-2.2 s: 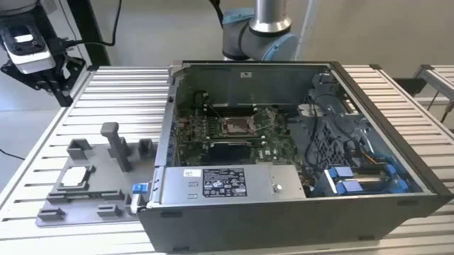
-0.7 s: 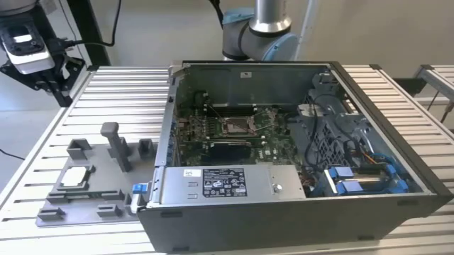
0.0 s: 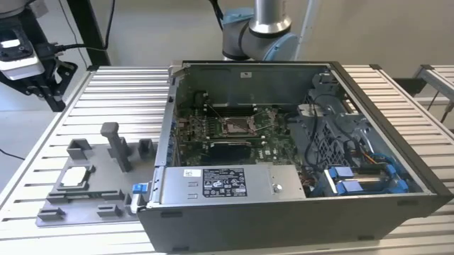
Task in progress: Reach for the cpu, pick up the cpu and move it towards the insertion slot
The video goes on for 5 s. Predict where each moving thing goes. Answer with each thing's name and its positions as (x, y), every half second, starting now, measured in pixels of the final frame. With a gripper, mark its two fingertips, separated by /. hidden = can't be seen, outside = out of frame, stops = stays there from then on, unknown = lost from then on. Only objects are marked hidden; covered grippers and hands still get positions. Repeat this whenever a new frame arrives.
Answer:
gripper: (55, 106)/(55, 106) (50, 109)/(50, 109) (50, 112)/(50, 112) (50, 112)/(50, 112) (50, 112)/(50, 112) (51, 112)/(51, 112) (52, 116)/(52, 116) (54, 119)/(54, 119) (55, 122)/(55, 122) (56, 126)/(56, 126) (56, 130)/(56, 130)

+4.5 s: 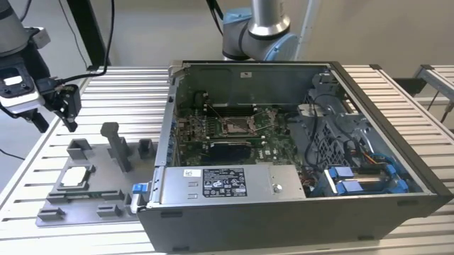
gripper: (56, 126)/(56, 126) (56, 130)/(56, 130) (54, 138)/(54, 138) (53, 142)/(53, 142) (72, 143)/(25, 143) (73, 146)/(27, 146) (76, 149)/(30, 149) (79, 152)/(34, 152) (81, 155)/(37, 156) (82, 158)/(38, 158) (84, 160)/(40, 161)

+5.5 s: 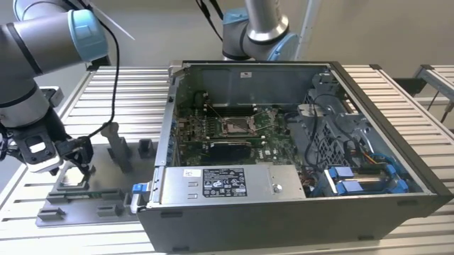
silver square CPU: (75, 176) (75, 176) (75, 176) (75, 176) (75, 176) (75, 176) (74, 176) (74, 175) (72, 174) (69, 169) (64, 163)
gripper: (84, 164)/(41, 165) (85, 168)/(42, 169) (86, 170)/(44, 171) (86, 171)/(44, 172) (87, 171)/(45, 172) (87, 171)/(45, 172) (87, 171)/(45, 172) (68, 175)/(68, 175) (68, 175)/(68, 175) (65, 170)/(65, 170) (61, 163)/(61, 163)

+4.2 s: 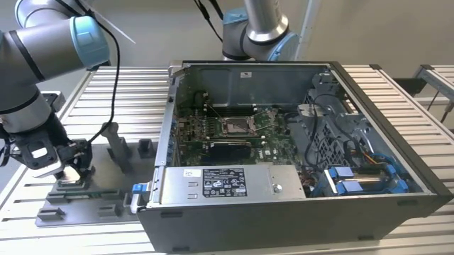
silver square CPU: (72, 173) (67, 167) (62, 160) (56, 154) (50, 148) (45, 142) (40, 136) (32, 126) (24, 115) (16, 105) (9, 94)
gripper: (67, 173)/(67, 173) (63, 167)/(63, 167) (59, 161)/(59, 161) (55, 154)/(55, 154) (51, 149)/(51, 149) (47, 141)/(47, 141) (42, 133)/(42, 133) (36, 125)/(36, 125) (30, 115)/(30, 115) (24, 105)/(24, 105) (17, 95)/(17, 95)

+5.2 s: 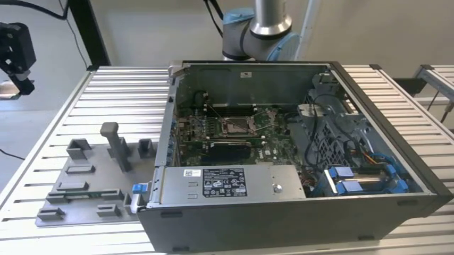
silver square CPU: (6, 90) (8, 88) (11, 86) (13, 84) (22, 83) (38, 83) (52, 82) (66, 82) (80, 81) (96, 81) (109, 81)
gripper: (14, 91)/(14, 91) (10, 84)/(10, 84) (9, 83)/(9, 83) (11, 83)/(11, 83) (28, 83)/(28, 83) (46, 83)/(46, 83) (60, 84)/(60, 84) (74, 84)/(74, 84) (88, 84)/(88, 84) (102, 84)/(102, 84) (115, 84)/(115, 84)

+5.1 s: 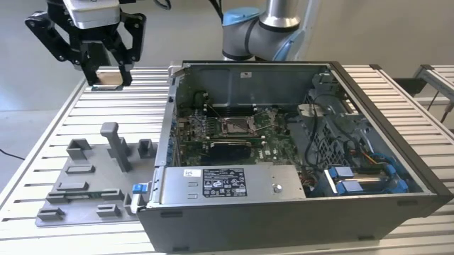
silver square CPU: (109, 81) (124, 80) (139, 80) (152, 80) (165, 79) (178, 79) (192, 79) (203, 78) (214, 78) (228, 78) (242, 77)
gripper: (117, 84)/(117, 84) (130, 85)/(130, 85) (144, 85)/(144, 85) (156, 85)/(156, 85) (169, 85)/(169, 85) (181, 85)/(181, 85) (193, 85)/(193, 85) (204, 86)/(204, 86) (215, 86)/(215, 86) (228, 86)/(228, 86) (241, 86)/(241, 86)

